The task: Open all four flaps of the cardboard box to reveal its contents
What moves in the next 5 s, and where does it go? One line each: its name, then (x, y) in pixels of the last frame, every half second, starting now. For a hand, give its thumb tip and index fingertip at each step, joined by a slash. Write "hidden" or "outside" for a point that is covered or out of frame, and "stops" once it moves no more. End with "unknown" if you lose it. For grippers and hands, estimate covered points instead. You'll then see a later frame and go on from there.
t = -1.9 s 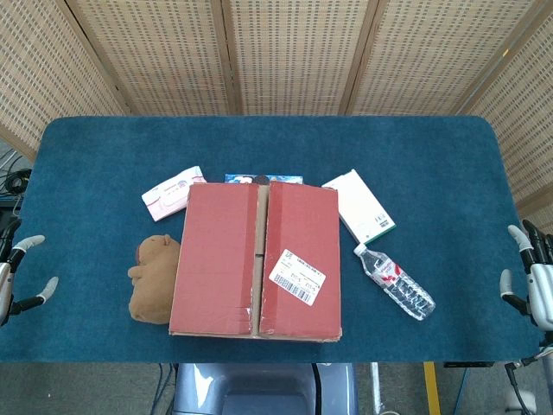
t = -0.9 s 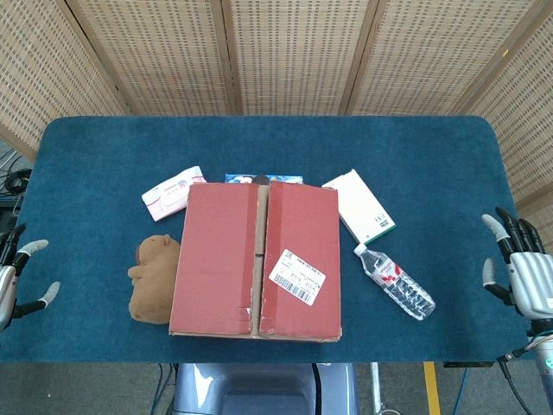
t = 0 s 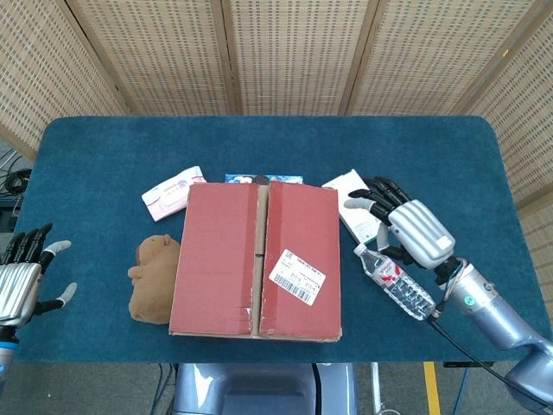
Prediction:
red cardboard box: (258, 261) (258, 261) (258, 261) (258, 261) (258, 261) (259, 261) (259, 260) (259, 260) (263, 260) (274, 261) (271, 262)
left robot hand: (75, 284)/(70, 243) (82, 282)/(79, 242) (84, 280)/(80, 240) (78, 282)/(74, 244) (75, 284)/(70, 246) (76, 284)/(73, 246) (78, 282)/(74, 243) (77, 280)/(73, 241) (78, 281)/(74, 241) (83, 277)/(80, 237) (116, 266)/(122, 220)
right robot hand: (384, 224)/(345, 204) (334, 227)/(295, 212) (292, 233)/(257, 225) (284, 235)/(252, 229) (281, 236)/(251, 232) (285, 234)/(257, 232) (297, 228)/(270, 223) (326, 225)/(297, 217) (356, 224)/(329, 215) (393, 223)/(362, 212) (414, 221)/(379, 207)

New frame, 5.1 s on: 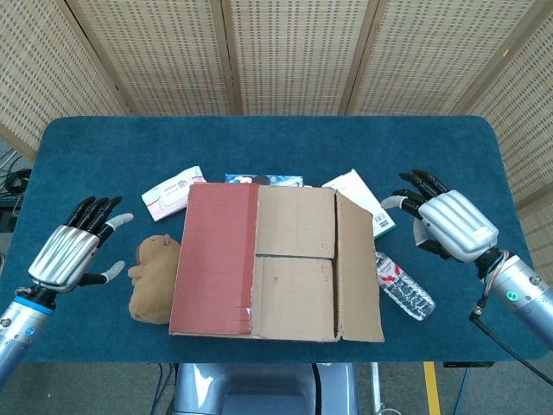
red cardboard box: (270, 262) (270, 262) (270, 262) (270, 262) (270, 262) (270, 261) (270, 261) (270, 260) (266, 259) (257, 259) (254, 261)
left robot hand: (124, 263)/(132, 216) (177, 254)/(204, 221) (220, 259)/(255, 240) (250, 263)/(280, 257) (244, 261)/(265, 262) (236, 253)/(253, 257) (220, 241)/(240, 244) (197, 235)/(220, 236) (158, 228)/(185, 227) (125, 225)/(154, 225) (128, 225)/(140, 217)
right robot hand: (417, 220)/(382, 206) (445, 214)/(416, 176) (464, 222)/(440, 183) (476, 228)/(456, 187) (479, 231)/(459, 191) (480, 230)/(460, 191) (484, 229)/(465, 190) (486, 230)/(467, 190) (488, 231)/(469, 191) (490, 231)/(471, 191) (495, 233)/(476, 193)

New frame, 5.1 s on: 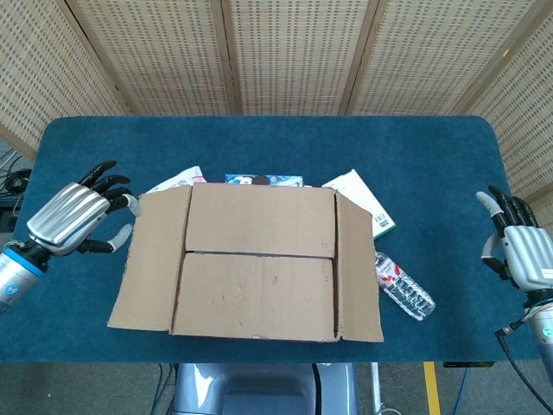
red cardboard box: (254, 262) (254, 262) (254, 262) (254, 262) (254, 262) (254, 262) (254, 261) (255, 252) (255, 246) (255, 255) (255, 255)
left robot hand: (130, 226)/(138, 214) (175, 247)/(192, 183) (200, 255)/(222, 196) (214, 260)/(235, 203) (221, 256)/(241, 199) (219, 249)/(239, 189) (206, 217)/(224, 145) (216, 171)/(229, 105) (219, 159)/(231, 95) (212, 170)/(230, 130) (198, 201)/(220, 199)
right robot hand: (496, 233)/(477, 194) (499, 236)/(480, 195) (496, 240)/(478, 200) (496, 244)/(479, 204) (503, 246)/(486, 206) (510, 246)/(494, 206) (511, 247)/(496, 206) (516, 249)/(501, 207) (520, 251)/(505, 208) (514, 251)/(499, 210) (515, 254)/(500, 213)

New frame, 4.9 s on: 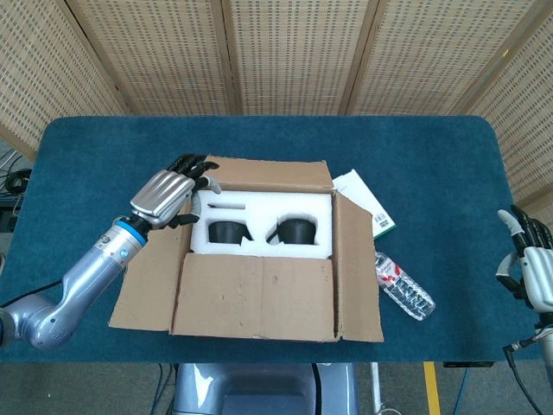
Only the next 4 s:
red cardboard box: (255, 255) (255, 255) (255, 255) (255, 255) (255, 255) (255, 255) (255, 255) (255, 255) (254, 270)
left robot hand: (196, 195)/(219, 192) (205, 225)/(223, 228) (208, 240)/(223, 245) (209, 248)/(223, 252) (208, 253)/(225, 257) (207, 257)/(230, 261) (205, 269)/(232, 282) (200, 299)/(225, 324) (204, 325)/(225, 354)
right robot hand: (513, 253)/(499, 212) (522, 258)/(507, 215) stops

